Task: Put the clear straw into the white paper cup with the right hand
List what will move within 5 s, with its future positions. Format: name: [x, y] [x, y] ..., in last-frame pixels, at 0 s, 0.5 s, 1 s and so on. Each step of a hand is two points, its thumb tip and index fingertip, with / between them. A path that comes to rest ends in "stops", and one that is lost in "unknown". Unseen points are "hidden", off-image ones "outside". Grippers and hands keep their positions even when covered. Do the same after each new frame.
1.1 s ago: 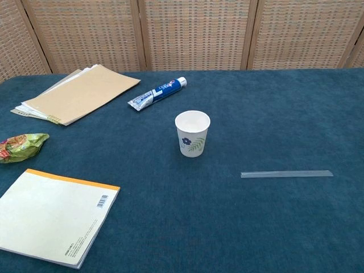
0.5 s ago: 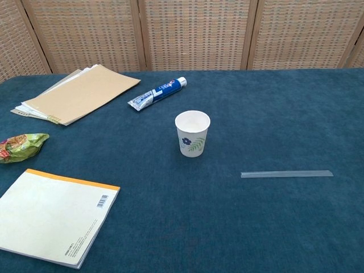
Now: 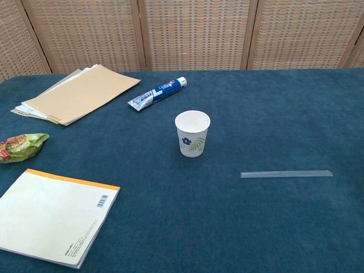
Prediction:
clear plastic straw: [287, 174] [287, 174] [287, 174] [287, 174] [287, 174] [287, 173] [286, 173] [285, 166] [280, 136] [250, 70] [202, 43]
right robot hand: outside [351, 169]/[339, 142] [330, 164]/[325, 151] [319, 171]/[314, 160] [311, 175]/[307, 165] [309, 176]/[307, 168] [307, 177]/[308, 170] [307, 172]/[309, 166] [303, 148]/[306, 141] [268, 92]/[272, 86] [213, 69]/[218, 65]

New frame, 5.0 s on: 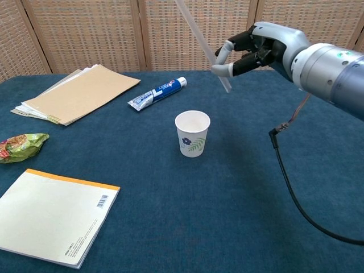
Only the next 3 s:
clear plastic straw: [202, 43] [182, 53] [166, 63] [169, 73] [180, 80] [178, 101] [174, 114]
right robot hand: [213, 69]/[218, 65] [192, 81]/[197, 77] [176, 90]/[182, 87] [178, 98]/[184, 94] [190, 104]/[195, 100] [188, 116]/[195, 102] [195, 111]/[202, 86]

